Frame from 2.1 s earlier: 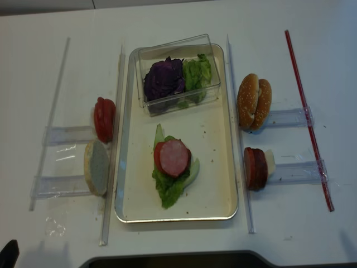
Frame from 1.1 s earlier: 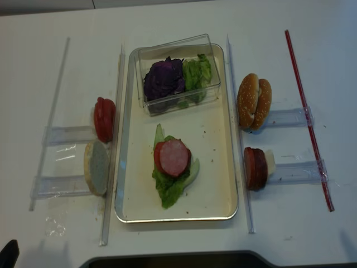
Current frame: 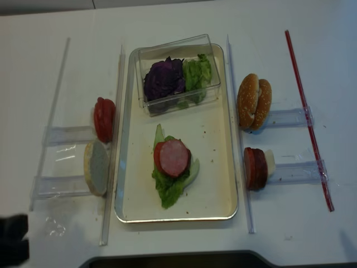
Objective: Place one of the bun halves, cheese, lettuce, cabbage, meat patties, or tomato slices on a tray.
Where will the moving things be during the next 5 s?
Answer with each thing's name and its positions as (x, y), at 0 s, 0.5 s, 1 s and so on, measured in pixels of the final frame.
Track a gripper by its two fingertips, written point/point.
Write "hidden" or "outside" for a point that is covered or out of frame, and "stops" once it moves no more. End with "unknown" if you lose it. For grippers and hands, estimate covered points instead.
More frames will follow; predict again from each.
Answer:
purple cabbage leaf: (164, 79) (164, 79) (164, 79) (164, 79) (164, 79) (164, 79) (164, 79) (163, 79) (163, 78) (162, 75) (162, 67)
black robot gripper: (0, 262)/(20, 261) (18, 157)/(37, 154) (42, 103)/(68, 100) (81, 85)/(106, 84) (132, 64)/(158, 65) (147, 65)/(171, 66) (151, 75)/(173, 73) (155, 77)/(169, 75) (159, 74)/(165, 74) (160, 70)/(165, 69) (160, 60)/(165, 60)

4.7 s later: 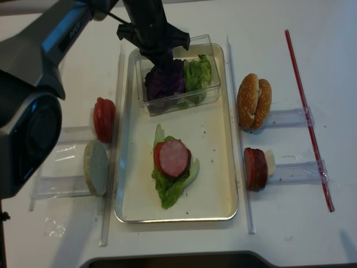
purple cabbage leaf: (162, 73) (162, 62) (161, 60) (159, 92) (162, 121) (166, 150) (167, 152) (168, 154) (169, 156) (170, 155) (172, 151)
black robot gripper: (160, 66)/(165, 66) (160, 56)/(165, 55) (160, 55)/(165, 54) (160, 81)/(165, 81) (164, 113)/(169, 113) (169, 146)/(174, 146) (170, 148)/(175, 148) (170, 149)/(175, 149) (172, 151)/(177, 151) (171, 151)/(180, 153) (167, 150)/(184, 155)

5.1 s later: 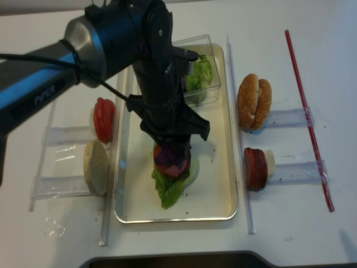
purple cabbage leaf: (172, 150) (174, 151) (175, 151) (178, 155) stops
black robot gripper: (166, 150)/(186, 156) (163, 147)/(188, 156) (160, 143)/(189, 153) (150, 128)/(181, 139) (121, 125)/(153, 133) (69, 124)/(104, 128) (30, 148)/(65, 148) (8, 195)/(29, 193) (0, 221)/(13, 218) (0, 244)/(22, 243) (4, 252)/(32, 250)

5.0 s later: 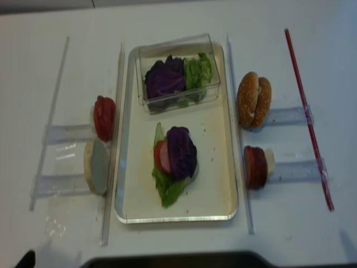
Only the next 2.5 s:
black robot gripper: (4, 252)/(32, 250) (1, 248)/(29, 246) (0, 244)/(23, 242) stops

